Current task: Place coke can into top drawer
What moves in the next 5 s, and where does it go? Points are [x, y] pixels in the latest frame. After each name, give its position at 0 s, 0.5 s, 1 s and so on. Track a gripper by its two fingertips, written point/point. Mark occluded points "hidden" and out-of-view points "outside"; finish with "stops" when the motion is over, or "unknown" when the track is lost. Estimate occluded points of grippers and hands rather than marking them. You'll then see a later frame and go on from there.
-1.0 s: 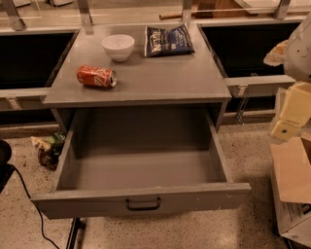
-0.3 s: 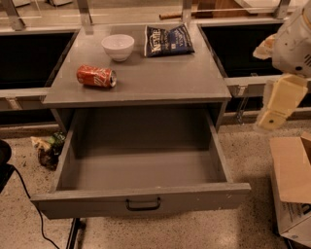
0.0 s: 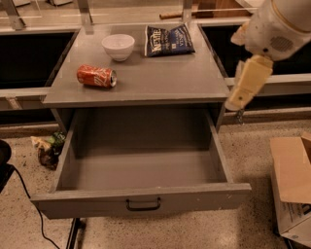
robot gripper with yellow fingers: [231, 108]/[229, 100] [199, 88]/[200, 78] [186, 85]/[186, 73] [156, 78]/[158, 66] [139, 74]/[143, 63] [128, 79]/[132, 66] [114, 86]/[118, 71] [101, 89]/[105, 72] [90, 90]/[96, 71] [88, 86]/[94, 69] [90, 82]/[96, 64]

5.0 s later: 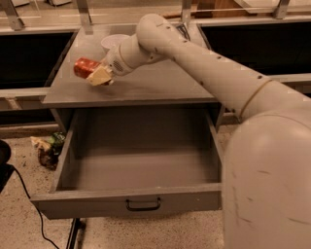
red coke can: [93, 71] [99, 66] [103, 70] [102, 78] [106, 97] [115, 119] [126, 131] [138, 137] [150, 143] [153, 145] [155, 145]
robot gripper with yellow fingers: [90, 82]/[96, 64] [97, 77]/[102, 59] [101, 82]/[106, 63] [100, 91]/[106, 71] [104, 111]/[109, 89] [112, 133]/[117, 112] [123, 144]/[127, 124] [135, 150]/[139, 131] [145, 155]/[150, 138] [150, 155]/[154, 139] [151, 156]/[155, 139]

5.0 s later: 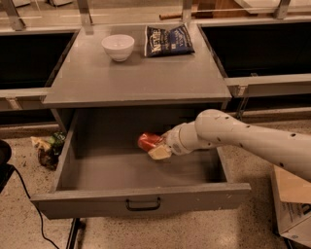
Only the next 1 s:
red coke can: [155, 145] [156, 149] [158, 156]
robot gripper with yellow fingers: [151, 156]/[155, 139] [150, 160]/[156, 140] [148, 167]/[156, 145]

